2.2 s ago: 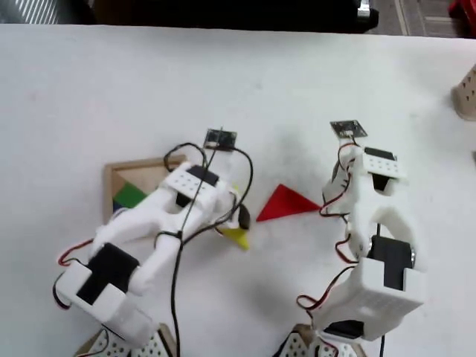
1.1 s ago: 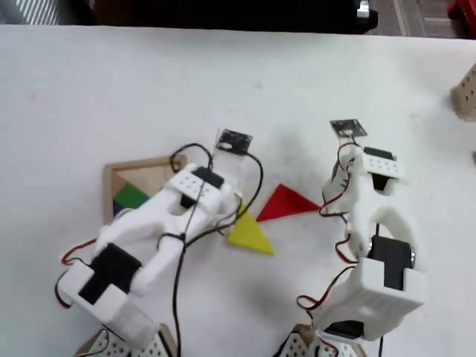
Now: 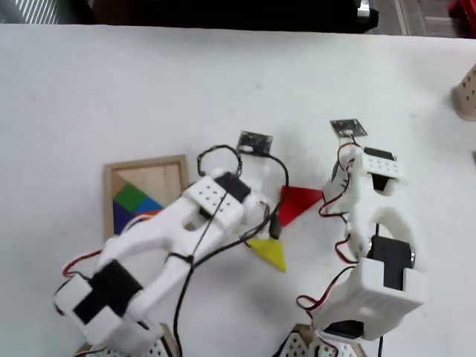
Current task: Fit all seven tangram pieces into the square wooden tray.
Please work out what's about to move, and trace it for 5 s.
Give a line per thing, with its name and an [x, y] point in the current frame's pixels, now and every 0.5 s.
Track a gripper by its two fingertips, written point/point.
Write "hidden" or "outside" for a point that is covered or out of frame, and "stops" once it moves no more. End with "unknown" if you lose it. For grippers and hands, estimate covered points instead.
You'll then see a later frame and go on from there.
yellow triangle: [268, 240] [268, 240] [268, 241] [268, 242] [266, 245] [262, 252] [256, 256] [251, 256] [253, 244] [255, 230] [250, 217]
left gripper: [274, 238]/[248, 234] [272, 244]/[250, 237] [279, 247]/[252, 236] [289, 248]/[254, 234] [285, 249]/[254, 235] [277, 254]/[252, 240] [274, 267]/[247, 245] [270, 276]/[240, 247] [264, 265]/[242, 241] [264, 255]/[241, 225] [257, 239]/[237, 207]

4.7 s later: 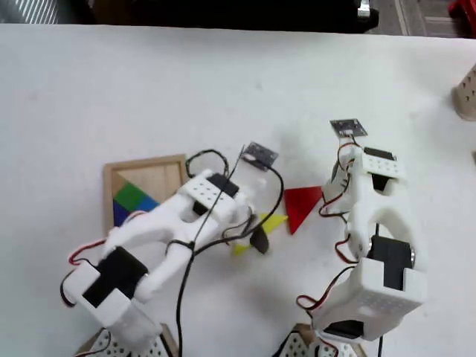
yellow triangle: [254, 227] [248, 210] [245, 203] stops
left gripper: [264, 252]/[239, 216] [252, 230]/[235, 201] [248, 222]/[234, 193] [250, 219]/[233, 187] [246, 221]/[231, 186] [248, 219]/[231, 186] [254, 222]/[235, 187] [256, 222]/[235, 187] [257, 225]/[237, 185] stops

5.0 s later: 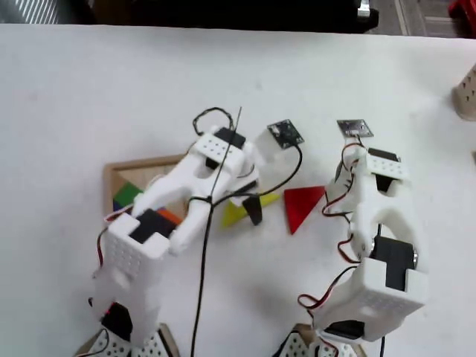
yellow triangle: [245, 202] [245, 198] [245, 198] [245, 193] [245, 192] [245, 192] [245, 192] [246, 189] [246, 187] [247, 182] [248, 180]
left gripper: [257, 225]/[238, 183] [252, 213]/[239, 181] [251, 210]/[239, 181] [251, 202]/[242, 177] [250, 205]/[243, 175] [249, 211]/[242, 175] [248, 217]/[241, 175] [249, 211]/[241, 173] [251, 204]/[242, 171] [252, 193]/[242, 167] [251, 188]/[241, 165]

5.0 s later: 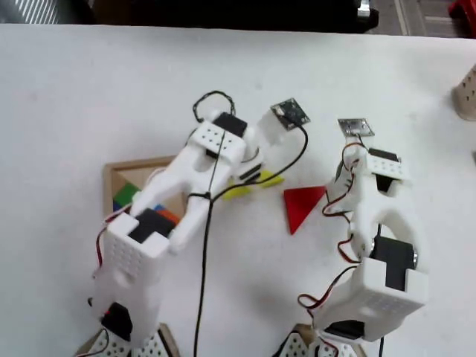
yellow triangle: [248, 180] [249, 180] [249, 180] [253, 184] [255, 185] [252, 184] [250, 184] [250, 184] [249, 184] [237, 176] [222, 174]
left gripper: [251, 188]/[241, 165] [250, 204]/[241, 167] [252, 212]/[242, 168] [257, 206]/[248, 171] [259, 201]/[250, 172] [259, 199]/[246, 170] [260, 200]/[242, 168] [262, 201]/[240, 166] [259, 202]/[238, 165] [252, 190]/[237, 161] [242, 184]/[231, 161]

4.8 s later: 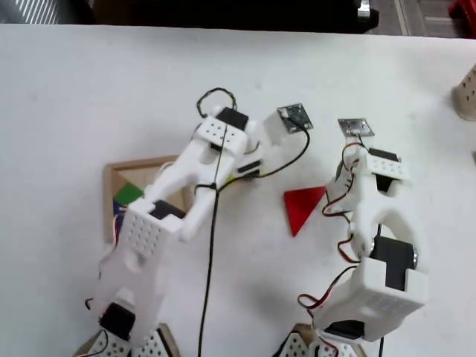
yellow triangle: [228, 170] [213, 180] [206, 186] [202, 190] [175, 202] [175, 203] [175, 203] [175, 204] [170, 203] [164, 201] [162, 201]
left gripper: [248, 181]/[236, 158] [234, 189]/[223, 165] [228, 196]/[217, 173] [223, 203]/[212, 181] [193, 197]/[181, 181] [191, 206]/[178, 190] [188, 214]/[174, 199] [191, 224]/[176, 208] [199, 214]/[179, 199] [186, 195]/[164, 184] [151, 181]/[131, 174]

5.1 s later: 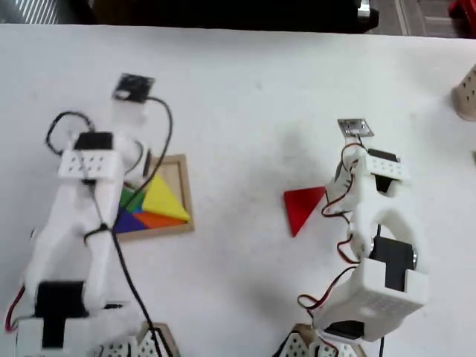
yellow triangle: [162, 201] [162, 201] [167, 204] [181, 221] [188, 231] [188, 231] [188, 231] [186, 228] [186, 228] [185, 228] [181, 221]
square wooden tray: [147, 198] [147, 198] [153, 204] [166, 224] [173, 234] stops
green square: [129, 197] [129, 197] [134, 204] [146, 226] [152, 237] stops
dark blue triangle: [125, 221] [125, 221] [131, 228] [147, 251] [154, 263] stops
orange parallelogram: [159, 219] [159, 219] [165, 224] [181, 243] [188, 253] stops
small light blue triangle: [148, 206] [148, 206] [153, 212] [166, 232] [173, 242] stops
small tan triangle: hidden [118, 184] [121, 191] [131, 213] [136, 225] stops
left gripper: [143, 178]/[123, 173] [117, 168]/[101, 166] [111, 169]/[100, 169] [144, 188]/[126, 186] [148, 194]/[127, 192] [121, 188]/[104, 188] [93, 182]/[81, 183] [88, 181]/[76, 182] stops
right gripper: [334, 185]/[341, 190] [334, 185]/[341, 190] [334, 185]/[341, 190] [334, 185]/[341, 190] [309, 199]/[317, 201] [268, 222]/[275, 221] [227, 245]/[234, 240] [213, 245]/[219, 239] [210, 251]/[217, 245] [207, 254]/[214, 248] [213, 236]/[219, 230]

